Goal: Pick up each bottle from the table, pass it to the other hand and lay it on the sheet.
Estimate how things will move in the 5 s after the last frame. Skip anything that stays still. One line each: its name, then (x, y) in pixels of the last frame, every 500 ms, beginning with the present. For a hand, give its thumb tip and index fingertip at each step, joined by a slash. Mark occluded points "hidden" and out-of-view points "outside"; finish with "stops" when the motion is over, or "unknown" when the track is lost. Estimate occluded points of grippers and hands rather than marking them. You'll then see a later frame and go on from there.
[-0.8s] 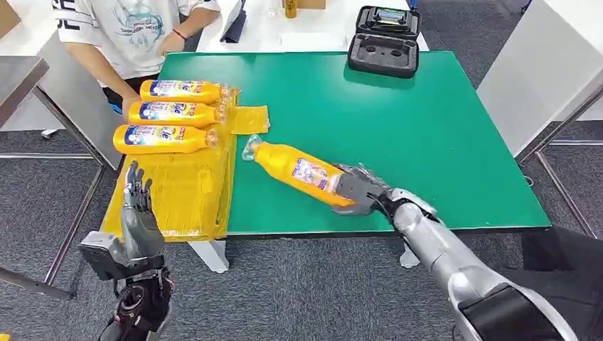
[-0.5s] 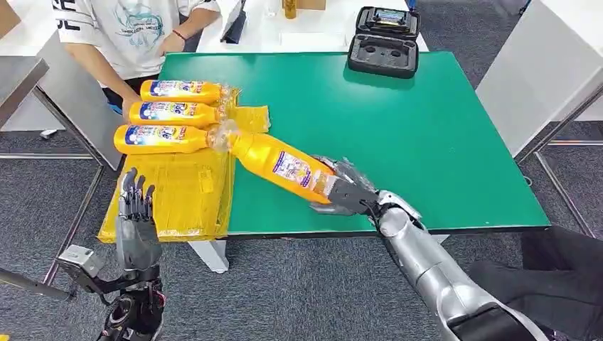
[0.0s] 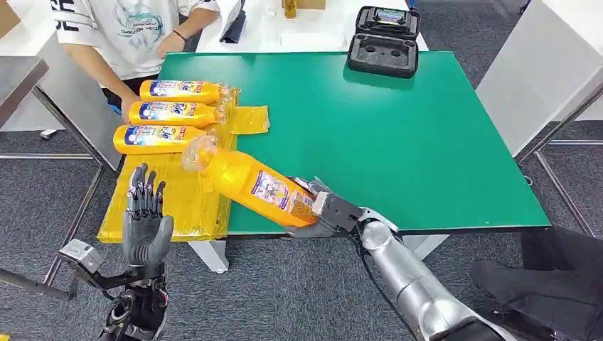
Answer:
orange drink bottle: (253, 187) (236, 206) (248, 202) (239, 211) (233, 224) (237, 225) (240, 227) (242, 226) (241, 225) (207, 200) (155, 170)
left robot hand: (169, 218)/(162, 183) (197, 219)/(183, 183) (211, 253)/(213, 205) (239, 249)/(241, 202) (238, 240)/(251, 200) (244, 238)/(251, 199) (247, 239)/(255, 206) (249, 238)/(259, 208) (251, 236)/(258, 207) (223, 206)/(220, 179) (177, 178)/(165, 155)
right robot hand: (286, 231)/(290, 180) (268, 250)/(272, 199) (275, 246)/(280, 196) (271, 253)/(272, 201) (267, 264)/(269, 212) (270, 266)/(273, 216) (272, 267)/(274, 216) (272, 267)/(268, 213) (278, 252)/(265, 207) (305, 236)/(272, 198) (313, 237)/(282, 193)

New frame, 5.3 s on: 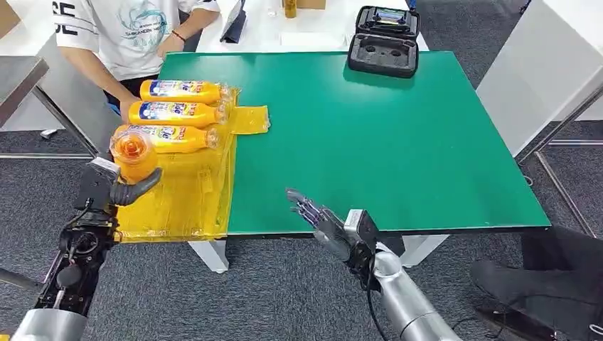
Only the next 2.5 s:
orange drink bottle: (137, 159) (135, 163) (134, 167) (138, 173) (145, 181) (153, 189)
left robot hand: (159, 170)/(143, 151) (140, 181)/(128, 148) (138, 182)/(142, 149) (143, 188)/(153, 154) (153, 196)/(163, 162) (163, 204)/(173, 170)
right robot hand: (314, 235)/(286, 190) (296, 254)/(284, 191) (288, 258)/(278, 194) (284, 261)/(275, 197) (281, 263)/(273, 200) (279, 265)/(271, 203)
human hand on the left: (139, 106)/(127, 122) (138, 106)/(126, 122) (161, 51)/(163, 59) (180, 26)/(187, 32) (197, 23)/(203, 29) (213, 20)/(219, 25)
human hand on the right: (158, 51)/(164, 59) (158, 51)/(164, 59) (166, 45)/(169, 55) (169, 42)/(170, 52) stops

